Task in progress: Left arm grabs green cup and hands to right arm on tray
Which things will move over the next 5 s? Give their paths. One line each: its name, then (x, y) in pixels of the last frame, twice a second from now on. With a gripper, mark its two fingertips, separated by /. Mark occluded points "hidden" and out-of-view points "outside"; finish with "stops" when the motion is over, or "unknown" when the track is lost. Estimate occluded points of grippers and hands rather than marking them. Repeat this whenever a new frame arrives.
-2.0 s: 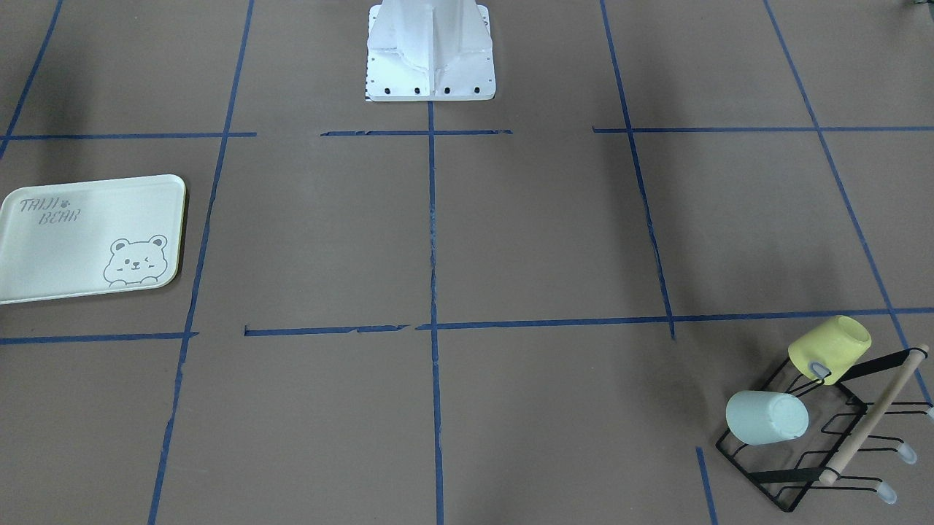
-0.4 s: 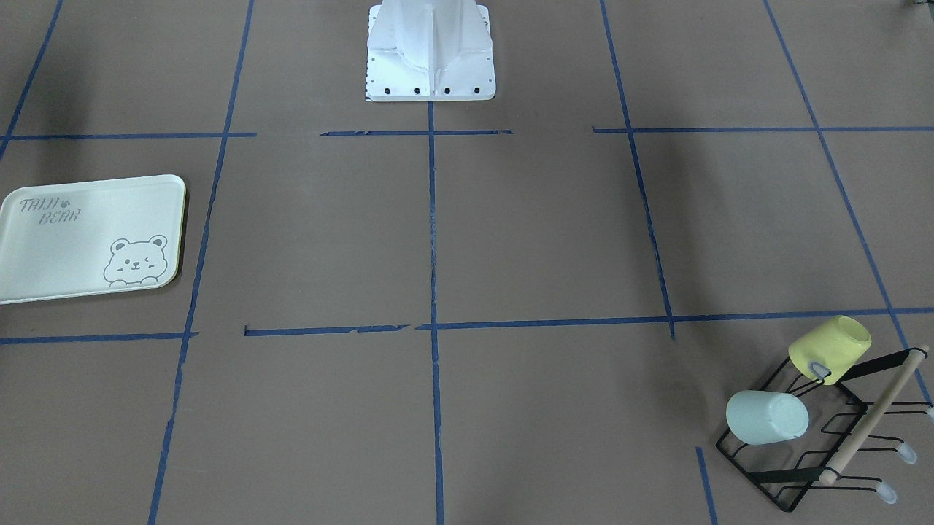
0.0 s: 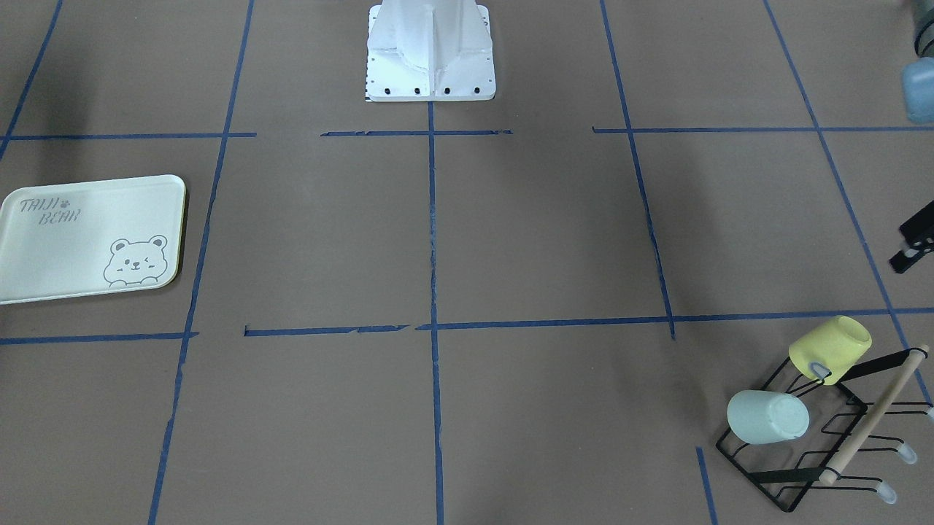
pale green cup: (768, 417) (768, 417) (768, 417) (768, 417) (768, 417) (773, 419) (777, 421) (782, 423) (797, 363) (792, 311) (730, 289)
robot's left gripper: outside/(898, 269) (837, 350)/(774, 341) (820, 390)/(755, 382) (818, 408)/(753, 402) (813, 418)/(747, 412) (806, 415)/(742, 410) (805, 414)/(744, 409) (809, 419)/(762, 415) (835, 371)/(784, 369) (838, 295)/(786, 294) (755, 277)/(716, 277)

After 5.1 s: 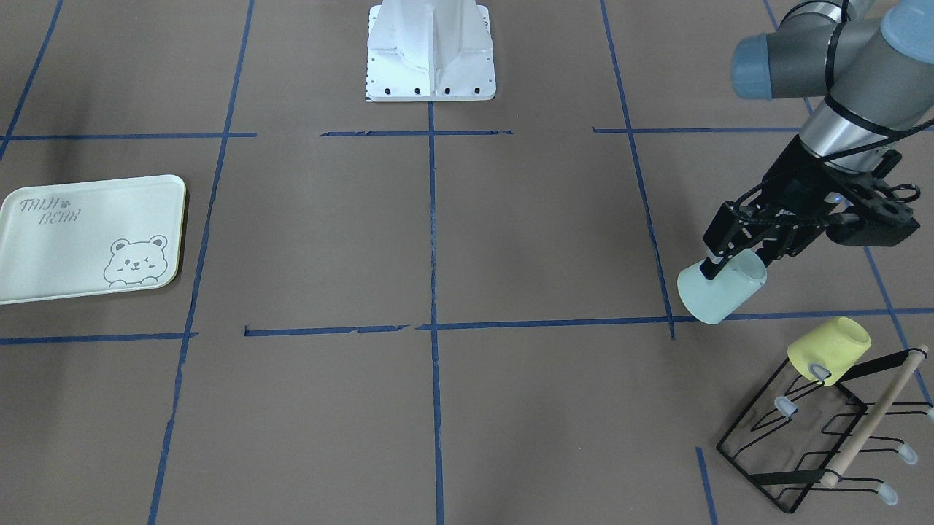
pale green cup: (721, 286) (643, 248) (580, 195) (525, 132) (498, 98) (486, 82) (475, 67) (470, 70) (465, 69) (460, 68) (455, 67)
robot's left gripper: (744, 274)/(706, 274) (668, 241)/(643, 237) (583, 193)/(568, 184) (528, 136)/(518, 118) (505, 90)/(501, 64) (490, 77)/(486, 50) (486, 78)/(483, 52) (480, 80)/(477, 55) (474, 85)/(471, 61) (469, 81)/(465, 57) (463, 78)/(459, 55)
robot's right gripper: outside (126, 183)/(84, 200) (285, 133)/(263, 164) (355, 65)/(351, 110) (393, 32)/(395, 81) (411, 34)/(414, 82) (426, 40)/(428, 88) (433, 35)/(435, 83) (441, 30)/(441, 76) (444, 28)/(444, 74) (448, 34)/(446, 75)

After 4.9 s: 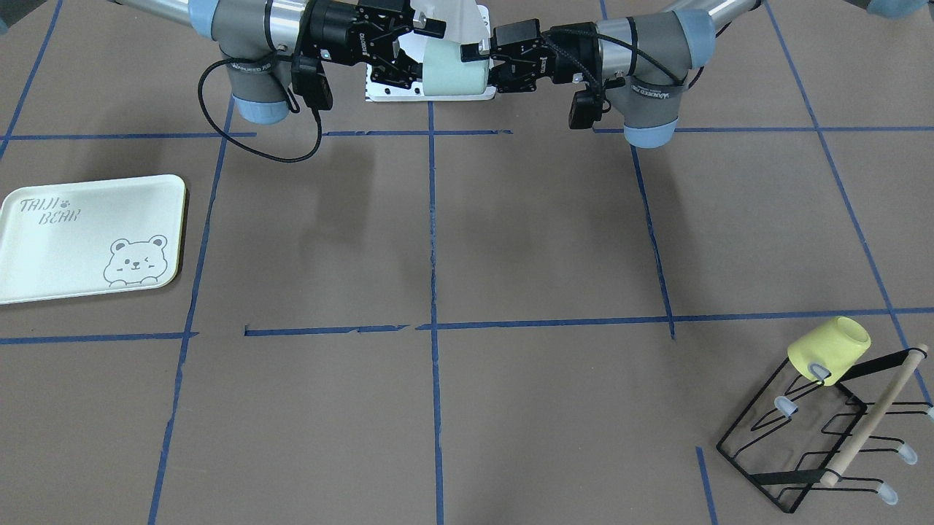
pale green cup: (455, 67) (455, 67) (454, 67) (454, 71) (454, 74) (442, 111) (389, 165) (289, 188) (167, 203) (14, 203) (16, 212)
robot's left gripper: (464, 78)/(460, 55) (463, 77)/(459, 54) (463, 76)/(459, 53) (462, 76)/(458, 52) (472, 91)/(467, 59) (493, 151)/(484, 129) (549, 238)/(519, 234) (646, 242)/(596, 245) (794, 210)/(735, 207) outside/(897, 162) outside
robot's right gripper: (447, 33)/(446, 75) (452, 43)/(451, 70) (453, 49)/(452, 68) (454, 56)/(453, 64) (452, 61)/(452, 63) (447, 82)/(447, 85) (410, 187)/(408, 188) (322, 206)/(319, 206) (197, 207)/(194, 208) (29, 194)/(26, 195) outside

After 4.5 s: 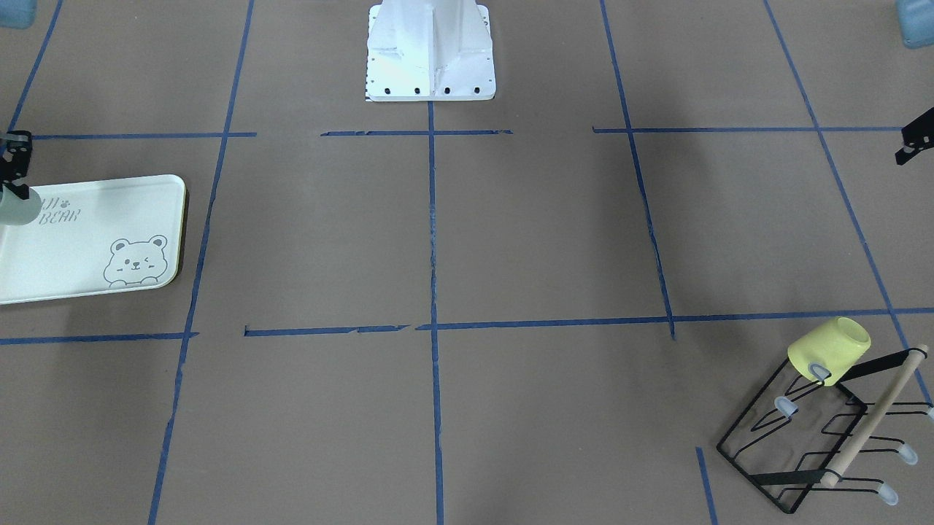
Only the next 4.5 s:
pale green cup: (12, 203) (16, 212) (20, 222) (31, 229) (49, 232) (64, 235) stops
robot's left gripper: outside/(898, 161) outside outside stops
robot's right gripper: (28, 194)/(24, 195) outside (29, 225)/(26, 226) (71, 231)/(68, 231) (94, 226)/(59, 231) (69, 199)/(15, 211) (3, 167)/outside outside outside outside

